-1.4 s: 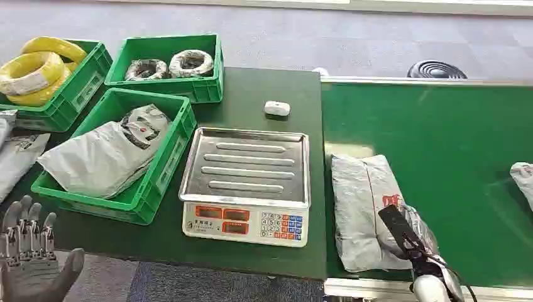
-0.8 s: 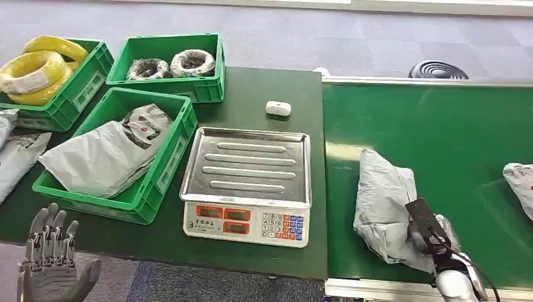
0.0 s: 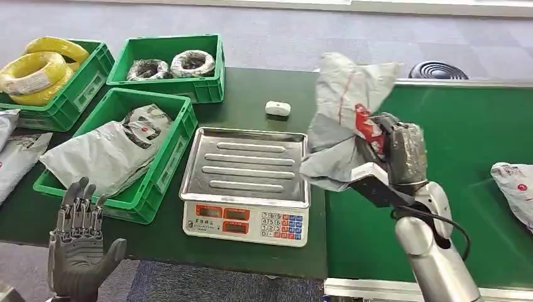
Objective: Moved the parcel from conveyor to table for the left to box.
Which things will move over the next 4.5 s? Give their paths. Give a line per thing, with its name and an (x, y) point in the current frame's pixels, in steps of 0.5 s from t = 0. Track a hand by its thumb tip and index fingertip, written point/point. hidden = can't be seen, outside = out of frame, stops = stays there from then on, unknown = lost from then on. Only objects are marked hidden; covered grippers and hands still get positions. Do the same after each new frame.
crumpled white parcel with red print: (350, 123) (275, 153) (248, 166) (251, 167) (254, 167) (258, 166) (246, 160) (179, 129) (124, 124) (97, 146)
large white parcel with red logo: (517, 191) (515, 194) (512, 198) (510, 201) (507, 205) (504, 209) (500, 212) (497, 213) (493, 214) (489, 215)
left robot hand: (122, 241)/(104, 197) (139, 234)/(124, 189) (167, 228)/(146, 181) (194, 221)/(164, 162) (229, 209)/(206, 149) (255, 192)/(242, 152) (244, 168)/(229, 148) (173, 123)/(154, 110) (113, 114)/(84, 96) (78, 138)/(35, 110)
right robot hand: (360, 145)/(373, 118) (291, 159)/(289, 124) (266, 163)/(265, 117) (272, 167)/(283, 109) (323, 188)/(366, 126) (367, 214)/(436, 158) (369, 223)/(441, 169) (366, 223)/(436, 169) (369, 226)/(439, 174) (374, 230)/(444, 181)

